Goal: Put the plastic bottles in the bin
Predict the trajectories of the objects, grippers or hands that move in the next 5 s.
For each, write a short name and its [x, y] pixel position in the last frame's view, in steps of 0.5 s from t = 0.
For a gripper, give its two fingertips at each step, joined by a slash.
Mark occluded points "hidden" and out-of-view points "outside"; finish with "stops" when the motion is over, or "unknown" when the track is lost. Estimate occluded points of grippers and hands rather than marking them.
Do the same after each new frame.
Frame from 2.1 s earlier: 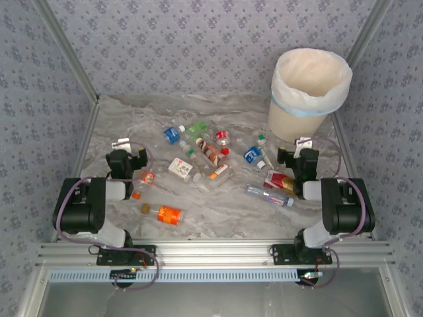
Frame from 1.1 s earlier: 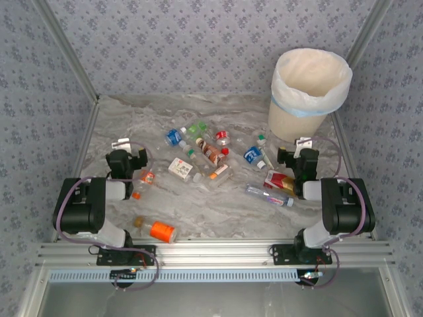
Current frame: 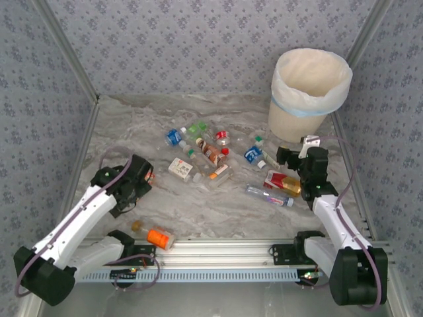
orange-label bottle with gold cap: [155, 236] [154, 237] [158, 233] [176, 205] [194, 176] [213, 146] [225, 142] [252, 121] [297, 73] [309, 59] hidden
robot's left gripper: [119, 207]/[140, 189] [138, 235]/[153, 217] [148, 230]/[153, 224] [166, 185]/[174, 180] [204, 141]/[212, 140] [214, 138]/[221, 137] [205, 138]/[223, 135] [155, 139]/[173, 129] [131, 152]/[152, 141] [122, 164]/[141, 150] [133, 172]/[151, 159]
robot's right gripper: [283, 147]/[307, 150] [279, 152]/[303, 154] [277, 153]/[301, 155] [261, 155]/[283, 155] [213, 168]/[229, 160] [203, 160]/[218, 155] [210, 158]/[221, 154] [240, 134]/[253, 131] [292, 77]/[308, 79] [295, 72]/[312, 76] [293, 75]/[315, 82]

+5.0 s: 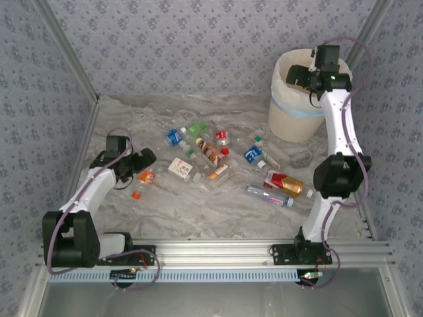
clear bottle with orange cap and label: [145, 180] [149, 182] [152, 183] [151, 182] [164, 167] [179, 150] [197, 141] [208, 140] [212, 138] [240, 112] [278, 76]
robot's left gripper: [133, 172]/[151, 158] [141, 182]/[160, 172] [150, 190]/[168, 185] [148, 192]/[161, 187] [148, 181]/[159, 178] [175, 157]/[184, 158] [203, 144]/[210, 149] [211, 144]/[217, 149] [213, 143]/[219, 149] [208, 140]/[219, 150] [173, 139]/[194, 142]
robot's right gripper: [293, 75]/[315, 82] [289, 86]/[313, 95] [280, 97]/[303, 105] [273, 100]/[296, 108] [250, 107]/[273, 112] [235, 115]/[255, 120] [208, 123]/[224, 126] [201, 124]/[215, 125] [202, 125]/[212, 125] [211, 120]/[221, 120] [265, 66]/[280, 66]

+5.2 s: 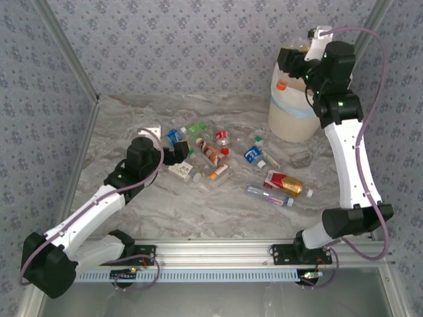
clear bottle with orange cap and label: [293, 61] [316, 68] hidden hidden hidden hidden hidden hidden hidden hidden hidden
slim bluish bottle with pink lettering: [268, 195] [268, 195] [268, 195] [268, 195] [268, 195] [268, 195] [268, 196] [268, 198] [267, 202] [263, 195] [257, 176]
robot's left gripper: [163, 142]/[185, 142] [150, 151]/[171, 145] [141, 159]/[162, 150] [139, 161]/[161, 151] [140, 160]/[161, 150] [143, 162]/[163, 151] stops
robot's right gripper: [284, 49]/[302, 50] [309, 51]/[327, 53] [306, 75]/[327, 72] [305, 71]/[334, 71] [288, 115]/[316, 116] [259, 175]/[281, 165] [256, 204]/[269, 185] [255, 208]/[264, 190] [254, 208]/[260, 193] [251, 199]/[255, 188] [241, 177]/[247, 168]

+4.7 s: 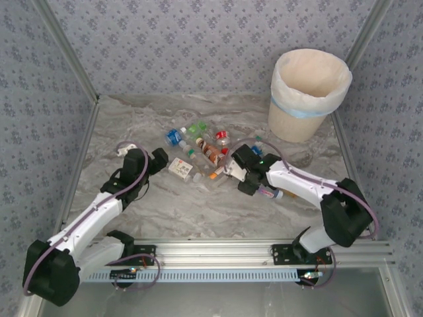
slim bluish bottle with pink lettering: [259, 188] [256, 166] [263, 124] [288, 63] [311, 56] hidden hidden hidden hidden hidden hidden
robot's left gripper: [142, 165]/[160, 153] [142, 164]/[160, 151] [142, 163]/[159, 150] [139, 165]/[157, 152] [139, 166]/[156, 152] [141, 168]/[158, 155] [149, 167]/[166, 155] [150, 172]/[167, 157] [153, 171]/[169, 155] [155, 168]/[170, 151] [160, 168]/[170, 156]
robot's right gripper: [246, 187]/[250, 177] [243, 159]/[252, 152] [255, 107]/[266, 105] [283, 50]/[295, 52] [316, 35]/[328, 40] [317, 61]/[333, 62] [302, 66]/[329, 63] [292, 81]/[321, 83] [273, 118]/[298, 122] [267, 117]/[292, 121] [261, 123]/[285, 127]

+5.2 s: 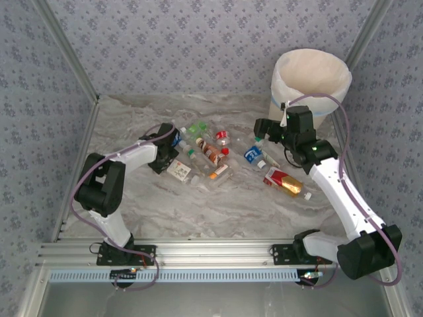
clear bottle with white label: [178, 170] [176, 175] [174, 164] [186, 149] [189, 150] [192, 151] [234, 115] [289, 73] [319, 58] hidden hidden
robot's left gripper: [160, 167]/[170, 156] [161, 172]/[173, 161] [162, 152]/[174, 144] [179, 130]/[192, 125] [186, 131]/[199, 127] [184, 132]/[202, 126] [142, 130]/[163, 120] [136, 150]/[156, 139] [134, 152]/[154, 141] [136, 159]/[156, 149] [141, 157]/[162, 148]
robot's right gripper: [260, 124]/[284, 128] [258, 125]/[282, 128] [242, 136]/[263, 139] [198, 158]/[214, 154] [187, 151]/[198, 149] [188, 152]/[196, 150] [222, 128]/[231, 125] [285, 74]/[297, 73] [317, 63]/[330, 64] [321, 70]/[342, 70] [312, 72]/[338, 72]

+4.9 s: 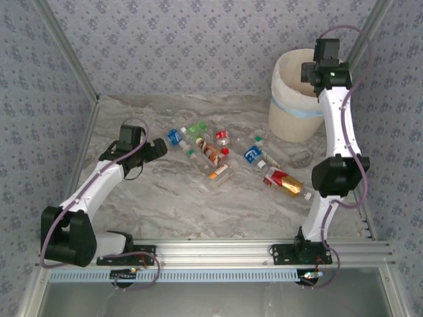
red and gold bottle: [286, 183] [286, 183] [286, 183] [286, 183] [283, 187] [282, 192] [279, 185] [274, 168] [275, 140] [294, 99] [312, 57]
robot's right gripper: [312, 71]/[338, 71] [302, 103]/[331, 108] [283, 157]/[308, 153] [272, 184]/[292, 173] [274, 196]/[289, 181] [272, 197]/[281, 186] [266, 183]/[276, 173] [263, 165]/[275, 156] [260, 128]/[274, 124] [288, 56]/[304, 56] [309, 39]/[326, 41]

